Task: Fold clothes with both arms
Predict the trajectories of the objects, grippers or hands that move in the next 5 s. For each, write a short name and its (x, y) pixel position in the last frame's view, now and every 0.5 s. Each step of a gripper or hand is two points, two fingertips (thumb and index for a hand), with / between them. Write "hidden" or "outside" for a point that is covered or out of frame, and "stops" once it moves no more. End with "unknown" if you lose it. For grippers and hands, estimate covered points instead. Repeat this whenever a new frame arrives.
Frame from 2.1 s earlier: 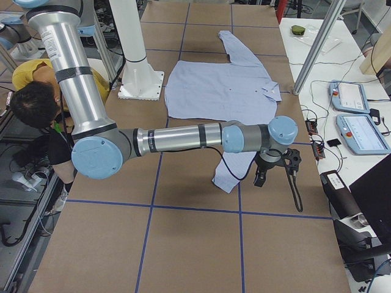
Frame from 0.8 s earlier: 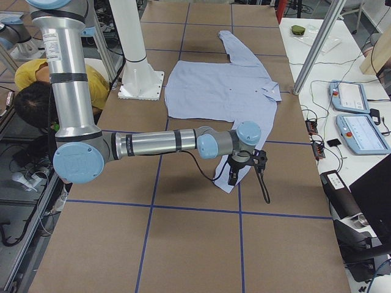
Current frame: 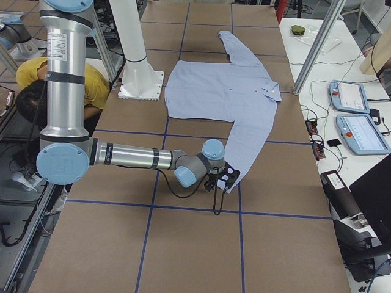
light blue shirt: (230, 100) (230, 100) (230, 100) (230, 100) (230, 100) (228, 96) (227, 93) (226, 91) stops
green-handled reacher stick: hidden hidden hidden hidden hidden hidden (57, 155) (64, 155) (72, 155) (74, 155) (75, 154)
hand on the left: outside outside (48, 125)/(45, 128) (48, 122)/(45, 125) (48, 119)/(44, 123) (42, 124)/(37, 129) (44, 128)/(39, 133) (56, 129)/(51, 135) (67, 131)/(63, 136) (72, 131)/(67, 136) (73, 130)/(69, 136)
hand on the right: outside outside outside outside outside outside (64, 133)/(63, 138) (65, 133)/(67, 140) (66, 133)/(70, 141) (67, 132)/(73, 141) (69, 132)/(74, 141)
robot's right gripper: (222, 175)/(212, 188) (220, 175)/(212, 186) (219, 174)/(211, 186) (217, 178)/(213, 184) (216, 176)/(216, 176) (234, 136)/(233, 136) (246, 95)/(246, 95) (248, 70)/(248, 70) (246, 64)/(246, 65) (242, 62)/(241, 62) (240, 59)/(239, 61)

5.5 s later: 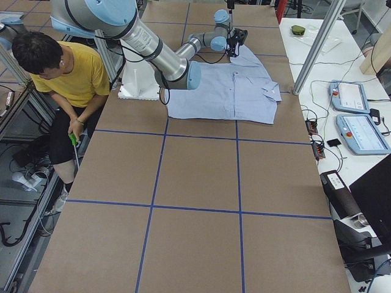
robot's left gripper: (233, 10)/(230, 14) (229, 21)/(229, 25) (222, 29)/(223, 31) (219, 32)/(220, 34) (219, 33)/(219, 33) (229, 33)/(229, 33) (243, 41)/(243, 41) (247, 60)/(247, 60) (245, 74)/(245, 74) (240, 81)/(240, 81) (238, 86)/(238, 86)
robot's right gripper: (241, 46)/(236, 57) (243, 56)/(237, 67) (243, 63)/(237, 75) (243, 63)/(237, 75) (243, 62)/(238, 74) (247, 68)/(241, 81) (248, 79)/(242, 93) (245, 85)/(240, 99) (242, 91)/(237, 104) (241, 92)/(236, 106) (237, 101)/(231, 115)

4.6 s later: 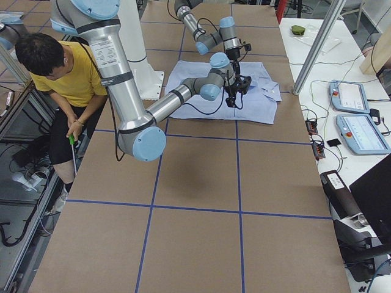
hand on the left: (74, 130)/(69, 134) (75, 128)/(71, 132) (76, 126)/(72, 130) (76, 125)/(72, 129) (77, 123)/(72, 127) (77, 121)/(73, 125) (76, 121)/(70, 125) (75, 122)/(68, 127) (74, 123)/(67, 130) stops
robot's left gripper: (239, 82)/(239, 82) (238, 86)/(238, 86) (235, 79)/(237, 79) (230, 66)/(232, 65) (225, 60)/(227, 59) (224, 59)/(225, 59) (223, 60)/(225, 59) (223, 60)/(225, 59) (223, 60)/(225, 59) (214, 63)/(218, 63) (194, 62)/(197, 65)
robot's right gripper: (241, 93)/(236, 107) (236, 103)/(231, 116) (230, 107)/(224, 120) (206, 98)/(198, 110) (185, 102)/(175, 113) (177, 109)/(167, 118) (174, 110)/(164, 118) (173, 111)/(166, 118) (173, 112)/(167, 118) (171, 114)/(169, 115) (172, 113)/(172, 113)

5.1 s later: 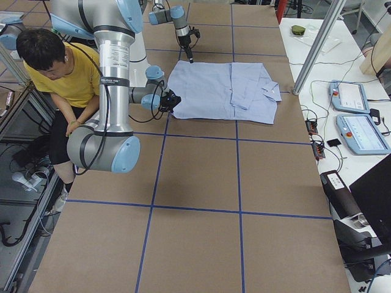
light blue shirt: (222, 92) (222, 92) (222, 92) (222, 92) (222, 92) (222, 92) (222, 92) (222, 91) (224, 90) (229, 89) (238, 89)
robot's left gripper: (191, 60)/(193, 64) (185, 55)/(187, 61) (184, 56)/(185, 61) (182, 58)/(183, 63) (181, 59)/(182, 63) (180, 60)/(181, 63) (180, 61)/(181, 63) (179, 62)/(179, 62) (176, 55)/(176, 55) (194, 42)/(194, 42) (209, 29)/(209, 29)
robot's right gripper: (172, 112)/(172, 112) (172, 112)/(172, 112) (172, 112)/(172, 112) (172, 112)/(172, 113) (172, 113)/(172, 113) (172, 113)/(172, 113) (172, 113)/(172, 113) (172, 112)/(172, 112) (176, 103)/(176, 104) (192, 96)/(192, 96) (211, 93)/(211, 93)

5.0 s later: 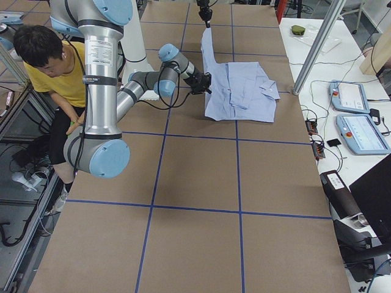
light blue shirt: (238, 89) (241, 89) (244, 90) (245, 90) stops
hand on the left: (78, 121)/(73, 125) (77, 122)/(73, 127) (77, 123)/(72, 129) (77, 124)/(72, 130) (76, 125)/(71, 131) (76, 125)/(70, 131) (75, 125)/(69, 131) (73, 126)/(67, 133) (70, 129)/(63, 137) stops
robot's left gripper: (208, 29)/(209, 29) (220, 29)/(220, 29) (237, 38)/(237, 38) (250, 48)/(250, 48) (257, 55)/(257, 55) (255, 58)/(258, 58) (255, 55)/(260, 56) (255, 49)/(259, 48) stops
robot's right gripper: (210, 93)/(210, 93) (226, 90)/(226, 90) (243, 89)/(243, 89) (257, 101)/(257, 101) (262, 108)/(262, 108) (267, 105)/(266, 106) (279, 99)/(270, 109) (260, 99)/(251, 111) (228, 105)/(218, 116) (225, 109)/(215, 119) (230, 109)/(221, 116)

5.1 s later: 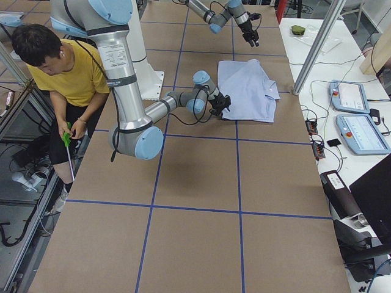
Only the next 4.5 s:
light blue shirt: (247, 92) (234, 94) (220, 97) (210, 98) (203, 99) (195, 100) stops
green-handled reacher stick: (68, 151) (69, 151) (69, 151) (69, 151) (70, 153) (70, 154) (57, 178) hidden hidden hidden
hand on the left: (70, 132)/(62, 138) (70, 132)/(62, 138) (70, 131)/(62, 137) (70, 132)/(63, 138) (70, 133)/(63, 138) (71, 134)/(64, 139) (69, 137)/(61, 141) (71, 135)/(64, 140) (73, 132)/(68, 138) (75, 131)/(70, 137)
robot's left gripper: (253, 47)/(258, 47) (253, 47)/(258, 46) (237, 54)/(241, 53) (219, 59)/(223, 58) (215, 62)/(220, 62) (205, 66)/(210, 67) (202, 65)/(206, 66) (201, 67)/(205, 68) (202, 70)/(204, 71) (207, 69)/(207, 69)
robot's right gripper: (229, 110)/(223, 116) (220, 113)/(219, 114) (184, 100)/(184, 100) (160, 97)/(160, 98) (154, 98)/(153, 99) (163, 93)/(155, 101) (174, 92)/(163, 102) (181, 96)/(170, 106) stops

